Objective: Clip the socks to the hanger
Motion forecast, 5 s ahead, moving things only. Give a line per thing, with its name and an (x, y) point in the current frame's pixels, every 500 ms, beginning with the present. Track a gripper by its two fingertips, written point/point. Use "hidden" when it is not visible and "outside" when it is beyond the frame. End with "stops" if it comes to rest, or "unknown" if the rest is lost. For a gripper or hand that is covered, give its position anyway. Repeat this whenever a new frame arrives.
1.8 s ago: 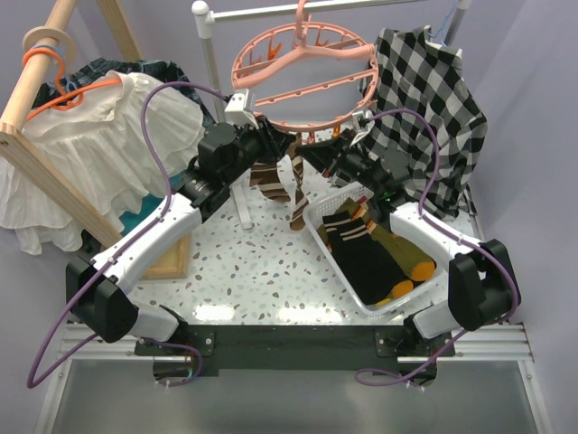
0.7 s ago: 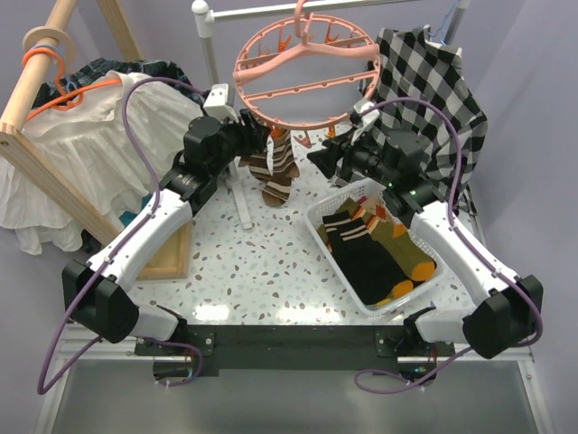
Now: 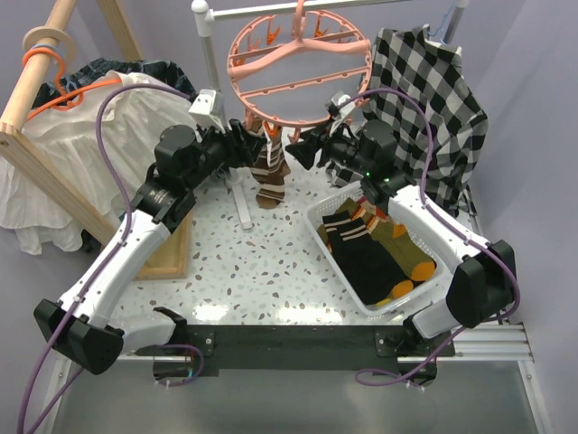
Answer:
brown striped sock: (274, 171) (274, 178) (276, 171) (281, 175) (290, 183) (307, 181) (314, 176) (316, 172) (277, 170) (249, 163) (248, 153)
brown striped sock: (260, 154) (263, 156) (265, 153) (267, 160) (272, 170) (289, 174) (300, 174) (302, 175) (268, 164) (245, 149) (241, 136)
robot's left gripper: (246, 135)/(265, 138) (257, 145)/(274, 151) (270, 144)/(287, 148) (271, 144)/(288, 147) (280, 137)/(298, 140) (280, 137)/(298, 139) (274, 138)/(293, 141) (266, 135)/(286, 138) (256, 134)/(277, 138) (257, 139)/(277, 142) (250, 140)/(271, 142)
robot's right gripper: (286, 147)/(298, 135) (276, 151)/(289, 137) (281, 147)/(295, 133) (291, 147)/(307, 132) (319, 157)/(339, 144) (350, 135)/(370, 128) (348, 123)/(364, 114) (323, 133)/(335, 120) (323, 142)/(340, 129) (342, 115)/(363, 113) (326, 99)/(341, 101)

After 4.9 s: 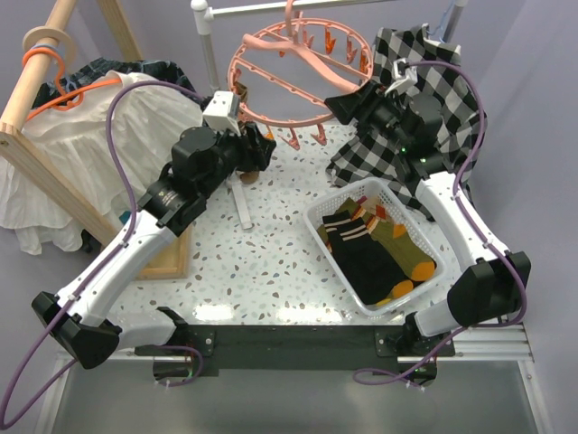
brown striped sock: (248, 150) (245, 172) (234, 160) (236, 162) stops
brown striped sock: (241, 135) (241, 148) (238, 145) (242, 148) stops
robot's left gripper: (252, 139)/(274, 142) (234, 138)/(251, 138) (226, 133)/(238, 131) (227, 123)/(237, 121) (234, 122)/(234, 122) (238, 131)/(240, 131) (222, 141)/(240, 140) (228, 135)/(248, 139) (236, 131)/(254, 136) (241, 121)/(253, 124) (243, 119)/(250, 121)
robot's right gripper: (326, 100)/(341, 102) (326, 98)/(339, 100) (325, 99)/(339, 100) (325, 99)/(338, 100) (324, 102)/(338, 103) (337, 124)/(355, 117) (333, 130)/(351, 123) stops

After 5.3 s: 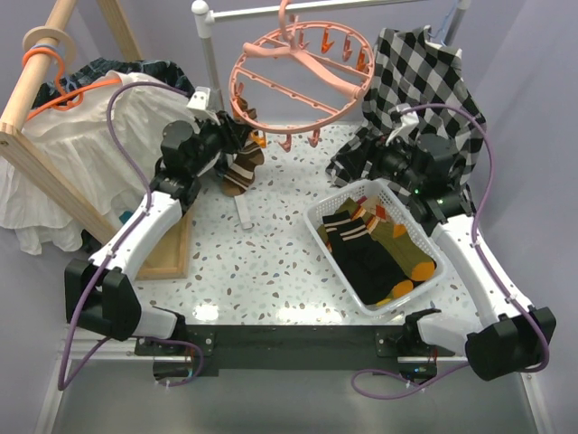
black sock with white stripes: (372, 256) (372, 256) (372, 256) (372, 256) (372, 256) (359, 242) (337, 219) (316, 199) (302, 192) (296, 191) (295, 187)
robot's left gripper: (245, 123)/(252, 125) (254, 128)/(262, 129) (253, 131)/(261, 131) (252, 132)/(260, 132) (253, 133)/(261, 132) (253, 133)/(261, 132) (254, 132)/(262, 132) (256, 131)/(264, 131) stops
robot's right gripper: (339, 156)/(357, 150) (345, 196)/(365, 193) (341, 223)/(357, 219) (345, 231)/(355, 228) (351, 230)/(351, 230) (346, 222)/(346, 222) (328, 203)/(328, 203) (314, 171)/(314, 171) (292, 169)/(292, 169) (282, 164)/(282, 164) (281, 156)/(281, 156)

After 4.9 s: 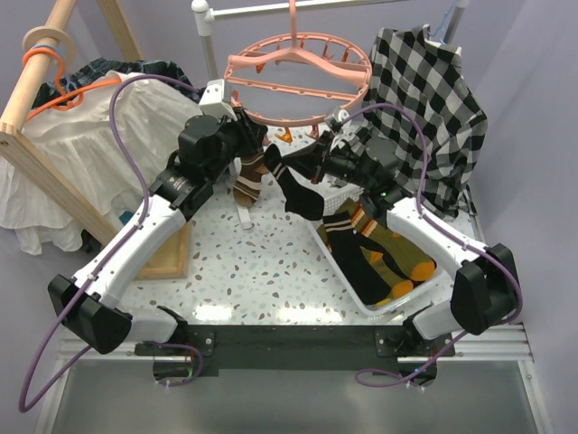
brown striped sock: (249, 167) (249, 167) (248, 168) (248, 168) (248, 168) (248, 168) (248, 168) (247, 167) (258, 171) (264, 175) (273, 177)
black sock with white stripes: (295, 187) (295, 185) (294, 184) (294, 183) (293, 182) (292, 180) (291, 177) (289, 178) (286, 166) (281, 179) (294, 170)
robot's left gripper: (257, 127)/(265, 127) (258, 128)/(266, 127) (257, 127)/(264, 126) (257, 128)/(264, 127) (257, 129)/(264, 128) (257, 129)/(265, 129) (257, 129)/(265, 129) (254, 129)/(269, 129) (246, 130)/(270, 129) (237, 131)/(261, 129) (233, 130)/(258, 129)
robot's right gripper: (282, 158)/(282, 158) (282, 155)/(282, 155) (282, 155)/(282, 155) (281, 154)/(281, 154) (281, 151)/(281, 151) (280, 148)/(280, 148) (279, 145)/(279, 145) (277, 144)/(277, 144) (279, 153)/(287, 144) (319, 136)/(336, 124) (312, 141)/(326, 128)

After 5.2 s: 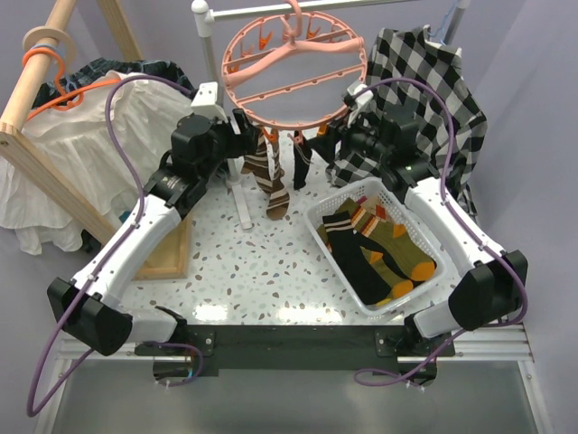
brown striped sock: (277, 178) (269, 179) (258, 170) (249, 159) (245, 154) (243, 153) stops
brown striped sock: (257, 164) (254, 165) (252, 153) (247, 142) (247, 137) (245, 136) stops
black sock with white stripes: (301, 164) (297, 175) (275, 171) (263, 162) (256, 159) (250, 161) (248, 160) (247, 161) (246, 163) (247, 159) (249, 158)
robot's left gripper: (233, 130)/(258, 129) (248, 130)/(272, 135) (252, 133)/(275, 139) (263, 138)/(282, 143) (251, 131)/(270, 133) (243, 127)/(260, 127) (239, 131)/(256, 130) (242, 134)/(266, 135) (238, 132)/(261, 130) (243, 129)/(260, 128) (247, 125)/(257, 125)
robot's right gripper: (307, 142)/(320, 129) (290, 149)/(303, 135) (275, 165)/(288, 150) (309, 155)/(326, 141) (315, 135)/(330, 129) (310, 127)/(325, 120) stops

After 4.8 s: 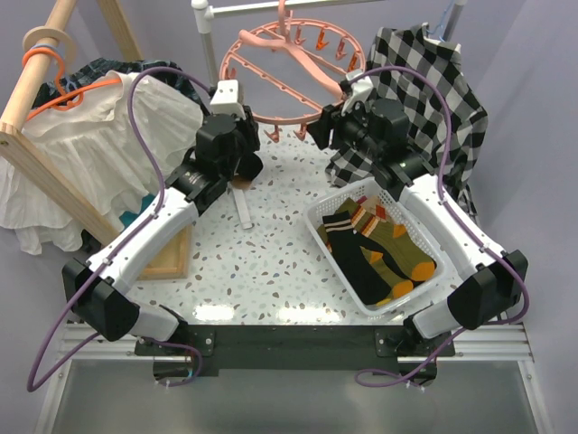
black sock with white stripes: (354, 259) (354, 259) (354, 259) (354, 259) (354, 257) (353, 245) (324, 203) (284, 179) (274, 197) (275, 189) (279, 184)
robot's left gripper: (246, 124)/(256, 124) (250, 128)/(260, 128) (253, 133)/(262, 133) (253, 133)/(263, 134) stops
robot's right gripper: (307, 126)/(323, 118) (311, 136)/(327, 128) (329, 200)/(343, 193) (331, 221)/(343, 218) (336, 226)/(337, 225) (339, 210)/(339, 209) (325, 189)/(325, 189) (273, 166)/(273, 165) (264, 184)/(264, 184) (268, 168)/(268, 167) (271, 162)/(272, 162)

